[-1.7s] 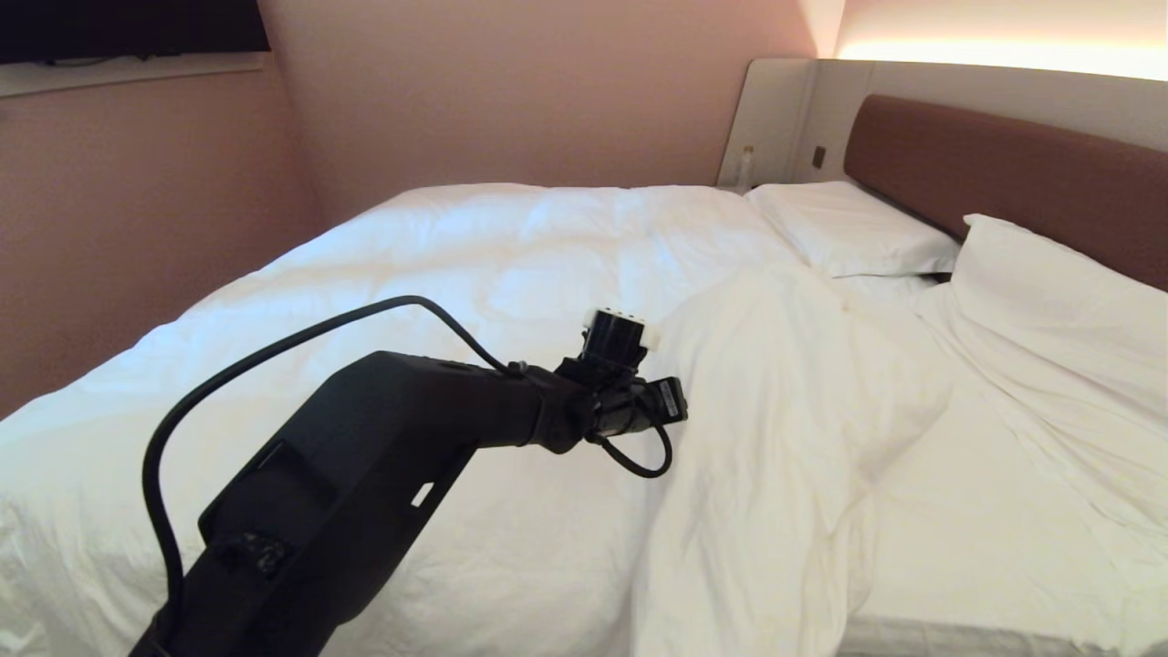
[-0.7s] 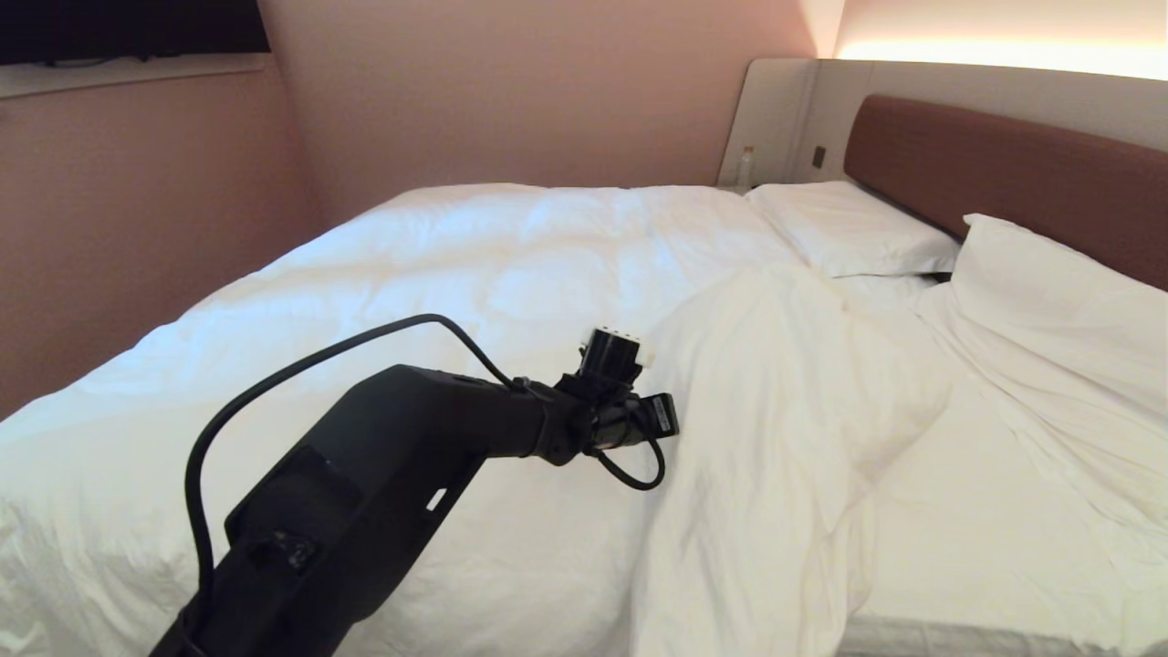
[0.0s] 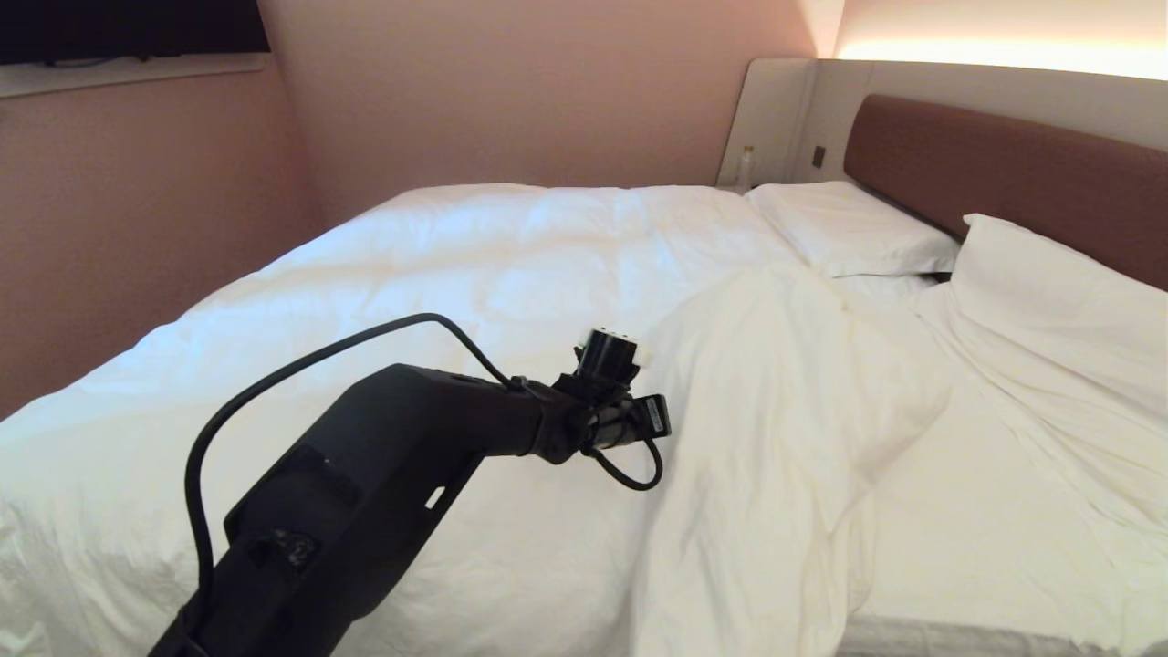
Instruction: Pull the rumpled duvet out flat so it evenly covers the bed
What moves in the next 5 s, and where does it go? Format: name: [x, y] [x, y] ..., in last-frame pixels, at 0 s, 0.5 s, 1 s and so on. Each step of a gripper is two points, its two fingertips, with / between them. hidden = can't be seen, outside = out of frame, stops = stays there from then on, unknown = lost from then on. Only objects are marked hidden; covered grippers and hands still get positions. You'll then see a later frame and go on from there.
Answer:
robot's left gripper: [655, 418]/[657, 418] [635, 412]/[637, 411] [664, 441]/[666, 441] [692, 473]/[694, 474] [831, 511]/[834, 511] [756, 440]/[759, 440] [698, 411]/[727, 407] [718, 429]/[781, 427] [760, 449]/[846, 458] [747, 480]/[831, 507] [718, 500]/[793, 537]

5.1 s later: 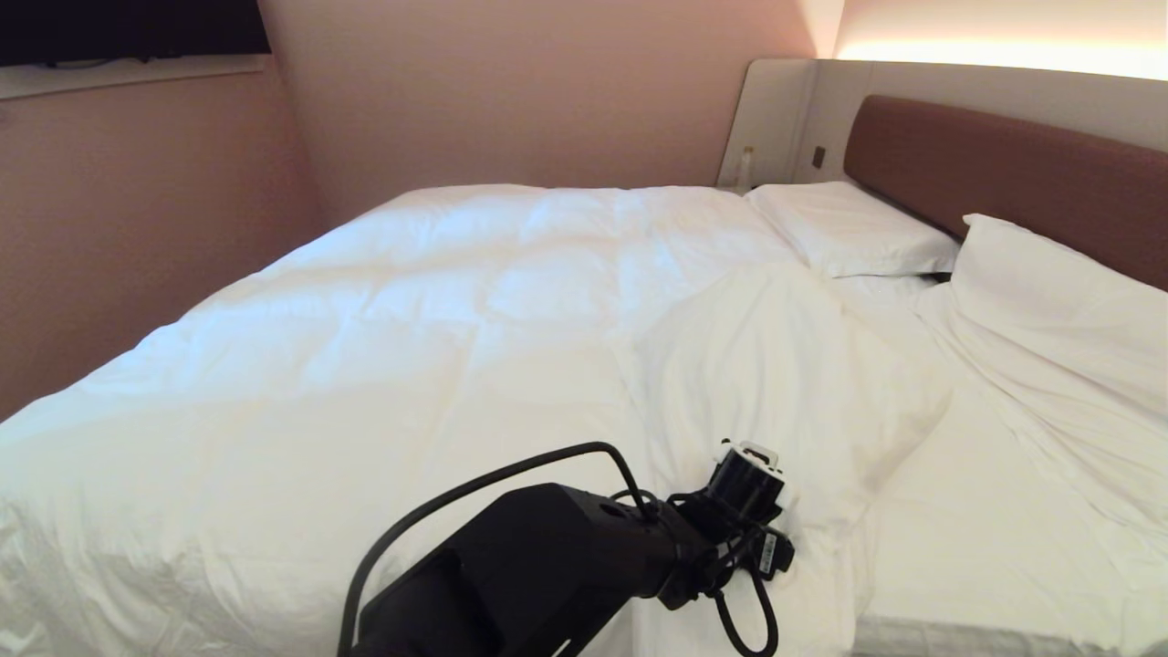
white duvet: [496, 433] [497, 433] [498, 433] [512, 433] [526, 434] [541, 437] stops
robot's left gripper: [714, 502]/[789, 539] [728, 508]/[773, 530] [787, 508]/[792, 510] [901, 525]/[909, 527] [1047, 608]/[1060, 613] outside outside [957, 486]/[962, 487] [759, 405]/[762, 405] [722, 401]/[758, 404] [725, 413]/[782, 424]

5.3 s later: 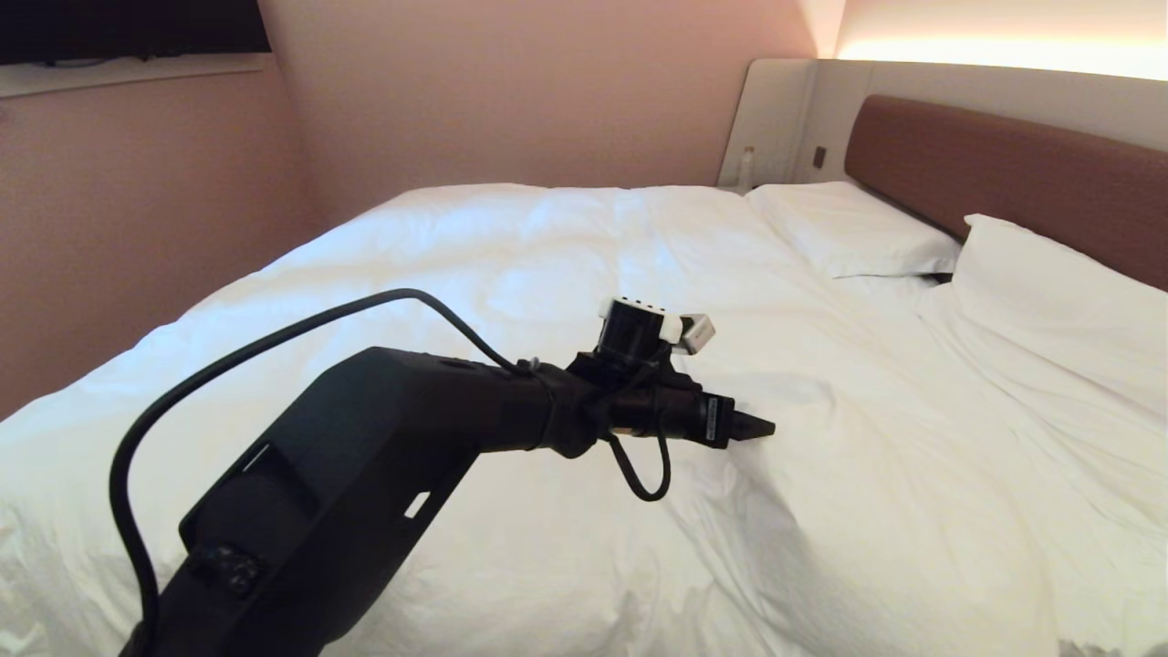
robot's left gripper: [723, 411]/[784, 427] [729, 420]/[795, 443] [753, 430]/[824, 460] [787, 459]/[866, 498] [799, 472]/[856, 501] [823, 490]/[827, 492] [916, 562]/[923, 565] outside outside outside outside

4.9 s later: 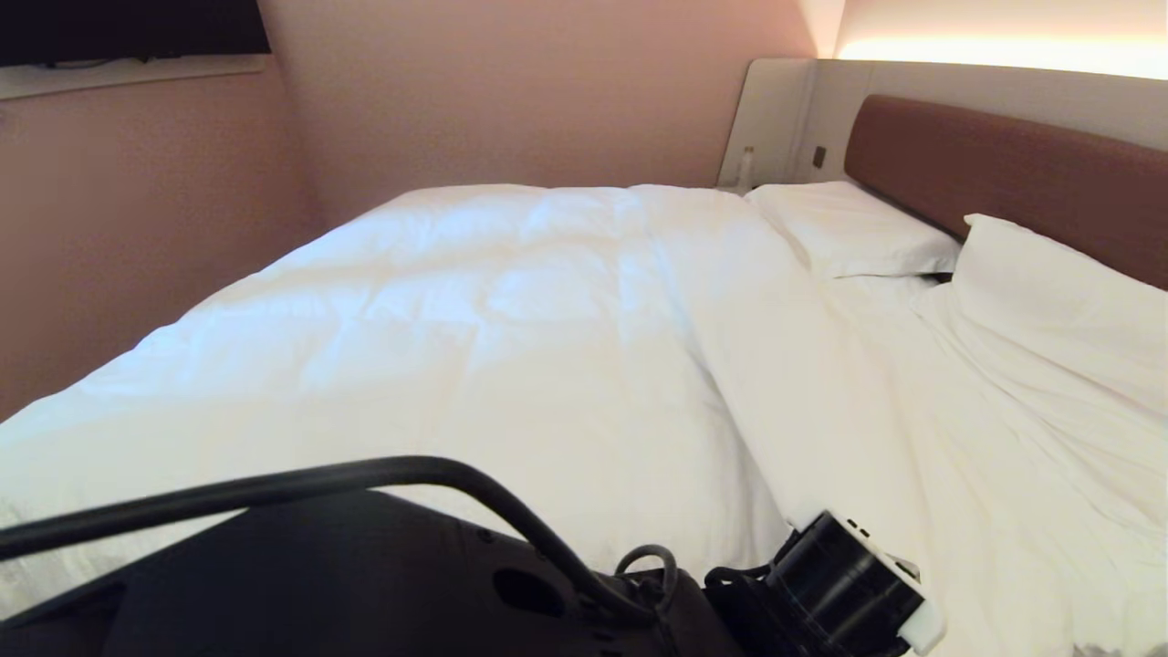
robot's left gripper: outside outside outside outside outside outside [614, 497]/[729, 537] [523, 512]/[625, 549] [607, 537]/[702, 568] [676, 512]/[742, 528] [706, 522]/[709, 523]

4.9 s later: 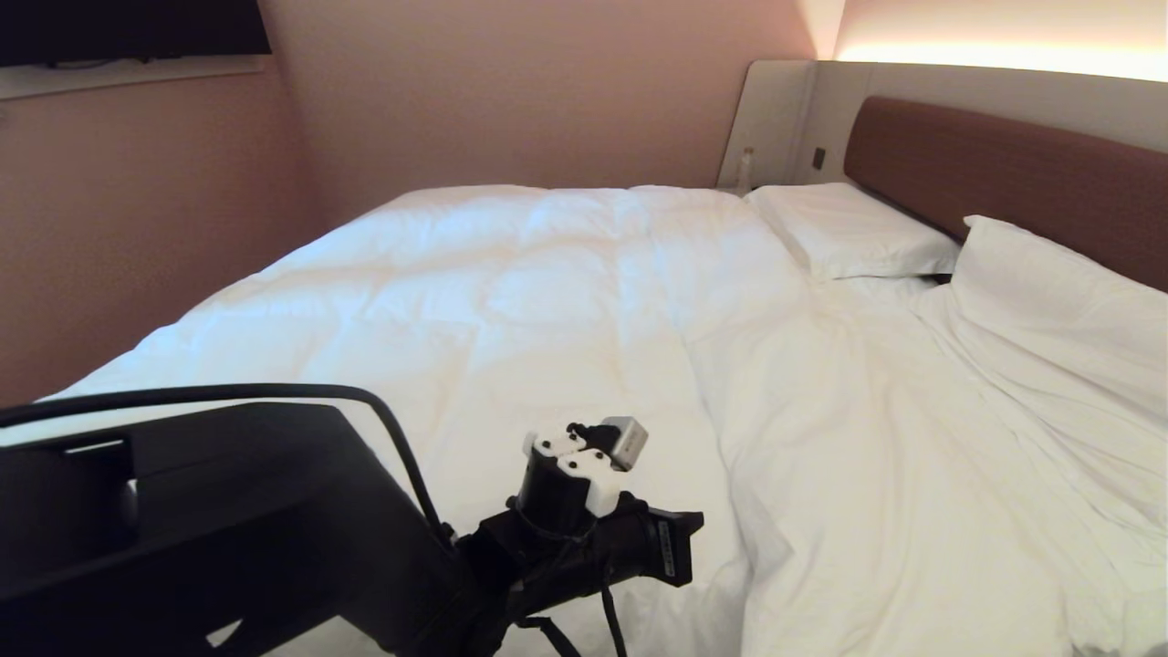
robot's left gripper: [707, 519]/[710, 520] [707, 535]/[710, 536] [739, 543]/[742, 544] [764, 568]/[822, 582] [739, 549]/[819, 558] [747, 568]/[837, 583] [749, 567]/[841, 582] [781, 571]/[879, 590] [786, 573]/[886, 594] [787, 583]/[889, 606] [788, 580]/[890, 605]

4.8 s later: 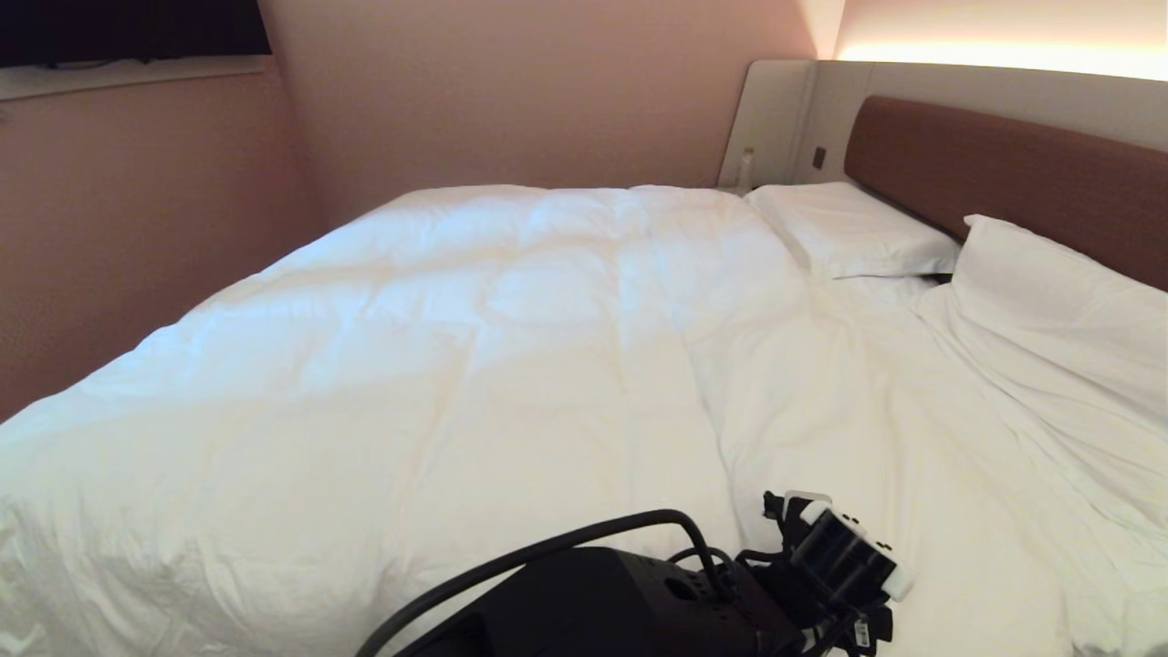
white duvet: [548, 442] [548, 442] [546, 441] [545, 440] [539, 439] [529, 437] [518, 435] [506, 434] [496, 434] stops
robot's left gripper: [787, 581]/[889, 606] [795, 582]/[881, 603] [835, 590]/[839, 591] [845, 574]/[849, 574] [831, 461]/[834, 461] [784, 423]/[787, 423] [739, 328]/[742, 327] [735, 289]/[737, 288] [610, 297]/[613, 296] [613, 362]/[616, 362] [646, 373]/[649, 373]

